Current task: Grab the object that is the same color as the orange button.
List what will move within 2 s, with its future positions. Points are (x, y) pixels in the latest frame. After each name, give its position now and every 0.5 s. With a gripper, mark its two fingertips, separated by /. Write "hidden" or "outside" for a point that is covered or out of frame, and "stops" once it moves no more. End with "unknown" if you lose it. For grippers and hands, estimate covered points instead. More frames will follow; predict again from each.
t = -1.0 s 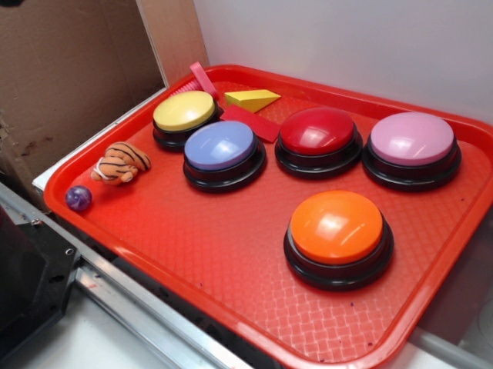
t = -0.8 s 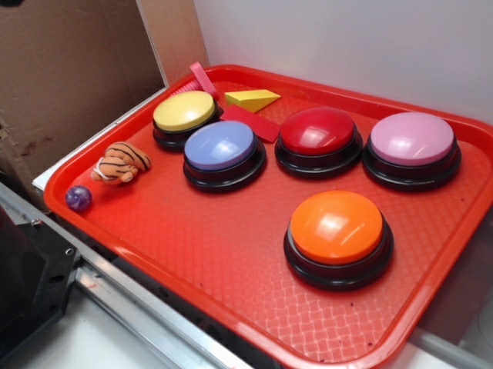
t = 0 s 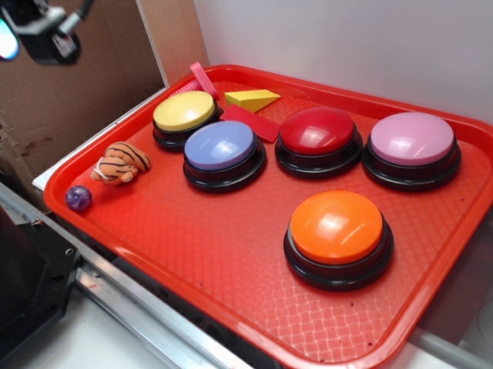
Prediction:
robot's right gripper: (18, 51)/(69, 55) (56, 121)/(109, 119) (90, 153)/(143, 149) (110, 171)/(158, 166) (111, 147)/(147, 148)

